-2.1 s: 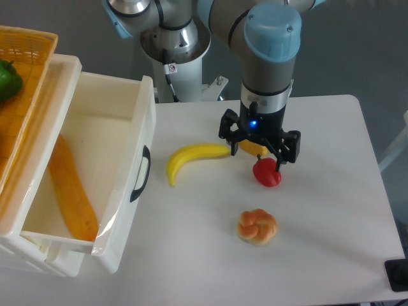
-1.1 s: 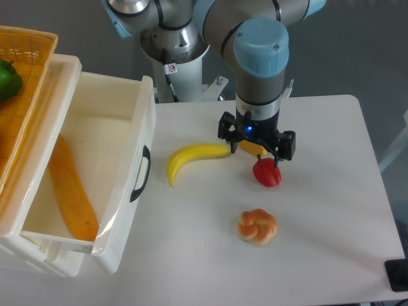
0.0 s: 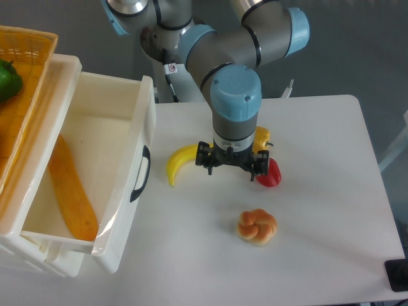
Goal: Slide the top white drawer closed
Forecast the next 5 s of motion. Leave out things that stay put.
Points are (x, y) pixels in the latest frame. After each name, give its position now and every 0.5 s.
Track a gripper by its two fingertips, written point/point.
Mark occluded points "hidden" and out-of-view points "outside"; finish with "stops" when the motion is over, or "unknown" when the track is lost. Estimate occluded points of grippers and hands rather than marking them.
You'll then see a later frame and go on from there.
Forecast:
top white drawer: (91, 168) (91, 168) (91, 168) (91, 168) (91, 168) (91, 168) (90, 167) (87, 166) (78, 165) (65, 162) (57, 160)
long orange baguette: (71, 189) (71, 189) (71, 189) (71, 189) (71, 189) (71, 189) (70, 189) (67, 188) (58, 187) (46, 185) (38, 183)
gripper: (250, 177)/(212, 172) (226, 185)/(188, 179) (210, 192)/(173, 185) (205, 197)/(168, 190) (202, 199)/(166, 191) (200, 199)/(164, 192) (196, 199)/(159, 191) (193, 199)/(157, 191) (184, 200)/(148, 190) (168, 197)/(131, 186) (160, 197)/(123, 185)

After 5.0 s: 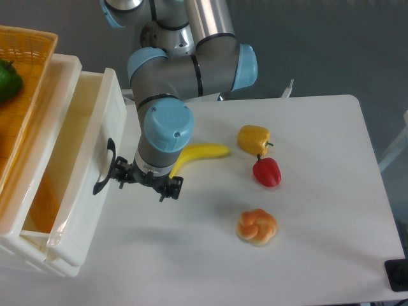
top white drawer: (57, 160) (51, 159) (46, 159) (42, 158) (39, 157) (38, 157) stops
long orange baguette: (38, 183) (32, 182) (27, 182) (23, 181) (20, 180) (18, 180) (18, 180) (18, 180) (18, 180) hidden hidden
gripper: (160, 197)/(123, 185) (154, 196)/(117, 184) (150, 196)/(113, 184) (144, 196)/(107, 183) (141, 195)/(104, 183) (140, 195)/(102, 183) (138, 196)/(100, 183) (137, 196)/(99, 183) (135, 196)/(97, 183) (134, 196)/(97, 183) (131, 195)/(94, 182)

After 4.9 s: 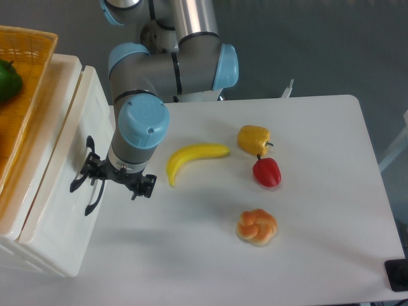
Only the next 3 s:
gripper: (132, 195)/(94, 182) (131, 196)/(93, 182) (130, 196)/(93, 182) (129, 196)/(92, 182) (144, 201)/(106, 188) (206, 197)/(168, 183) (277, 169)/(240, 153)

